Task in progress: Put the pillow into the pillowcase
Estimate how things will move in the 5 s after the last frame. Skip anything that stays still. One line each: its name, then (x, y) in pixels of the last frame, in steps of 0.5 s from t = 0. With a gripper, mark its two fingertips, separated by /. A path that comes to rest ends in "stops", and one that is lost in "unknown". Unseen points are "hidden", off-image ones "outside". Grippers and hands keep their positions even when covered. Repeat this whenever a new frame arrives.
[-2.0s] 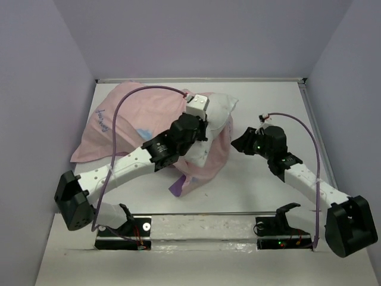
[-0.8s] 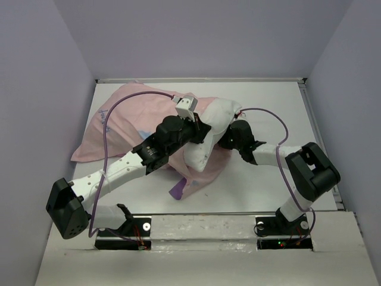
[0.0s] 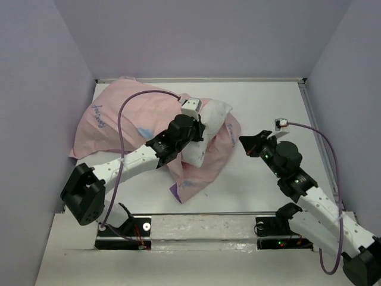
white pillow: (164, 122) (160, 122) (162, 122) (162, 122) (162, 122) (177, 121) (193, 120) stops
pink and purple pillowcase: (155, 130) (151, 128) (151, 129) (151, 129) (151, 129) (167, 125) (187, 122) (185, 120) (187, 121) (189, 125) (189, 125)
robot's left gripper: (203, 125)/(203, 125) (198, 124)/(198, 124) (202, 125)/(202, 125) (202, 126)/(202, 126) (201, 125)/(201, 125) (209, 130)/(209, 130) (218, 140)/(218, 140) (209, 147)/(209, 147) (223, 142)/(223, 142) (212, 128)/(223, 132) (202, 156)/(212, 161)
robot's right gripper: (240, 136)/(240, 136) (227, 137)/(228, 137) (214, 135)/(219, 135) (213, 134)/(218, 134) (217, 135)/(217, 135) (245, 133)/(245, 133) (268, 120)/(268, 120) (261, 108)/(261, 108) (238, 129)/(238, 129) (241, 117)/(250, 118) (234, 145)/(234, 145)

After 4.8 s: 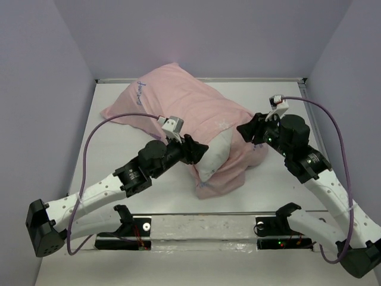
white pillow: (193, 122) (193, 122) (193, 122) (194, 120) (195, 116) (204, 108) (200, 125) (199, 133) stops
pink and purple pillowcase: (189, 125) (189, 125) (189, 125) (191, 124) (193, 122) (205, 113) (203, 136) (201, 144) stops
robot's left gripper: (199, 142)/(208, 146) (204, 160)/(213, 164) (210, 160)/(213, 161) (212, 148)/(213, 149) (216, 142)/(217, 142) (227, 141)/(227, 141) (209, 128)/(218, 132) (197, 127)/(208, 131) (210, 142)/(222, 151) (221, 148)/(231, 159) (223, 150)/(230, 157)
robot's right gripper: (238, 126)/(243, 125) (229, 157)/(234, 156) (231, 148)/(235, 149) (236, 155)/(236, 155) (231, 152)/(231, 152) (227, 145)/(227, 145) (223, 129)/(223, 129) (238, 141)/(238, 141) (239, 161)/(239, 161) (241, 168)/(241, 168) (243, 163)/(243, 163)

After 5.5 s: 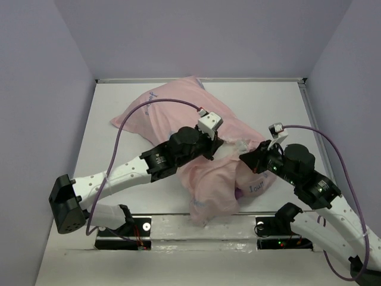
pink and purple pillowcase: (198, 143) (199, 143) (199, 143) (199, 143) (199, 141) (195, 140) (192, 143) (193, 141) (195, 139) (194, 138) (194, 130)
robot's left gripper: (223, 141)/(223, 141) (224, 138)/(224, 138) (228, 128)/(228, 128) (224, 136)/(236, 144) (235, 142)/(235, 142) (228, 148)/(228, 148) (242, 153)/(242, 153) (255, 154)/(268, 167) (165, 147)/(182, 145) (143, 176)/(157, 164) (131, 138)/(142, 127)
robot's right gripper: (239, 155)/(239, 155) (227, 135)/(227, 135) (236, 133)/(236, 133) (228, 132)/(228, 132) (234, 131)/(234, 131) (217, 125)/(222, 124) (263, 129)/(275, 130) (264, 140)/(264, 140) (255, 106)/(257, 107) (281, 124)/(293, 135) (268, 132)/(274, 145)

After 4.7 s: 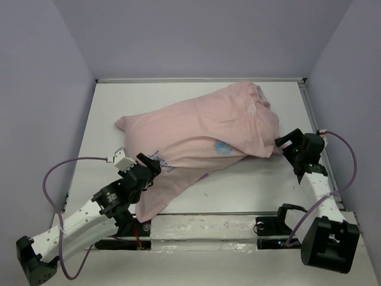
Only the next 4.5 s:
pink and purple pillowcase: (193, 138) (194, 125) (194, 120) (195, 119) (195, 117) (191, 146) (193, 159) (187, 131) (191, 129) (202, 132)
robot's left gripper: (145, 170)/(157, 161) (129, 127)/(143, 115) (126, 158)/(136, 144) (137, 150)/(146, 139) (132, 131)/(132, 131) (103, 102)/(103, 102) (114, 114)/(116, 113) (121, 89)/(135, 78) (126, 131)/(139, 119) (132, 137)/(132, 137)
robot's right gripper: (276, 139)/(286, 152) (266, 127)/(272, 139) (265, 122)/(269, 133) (264, 124)/(268, 133) (261, 131)/(261, 131) (288, 106)/(288, 106) (278, 111)/(278, 111) (268, 85)/(279, 92) (236, 120)/(248, 124) (253, 127)/(253, 127)

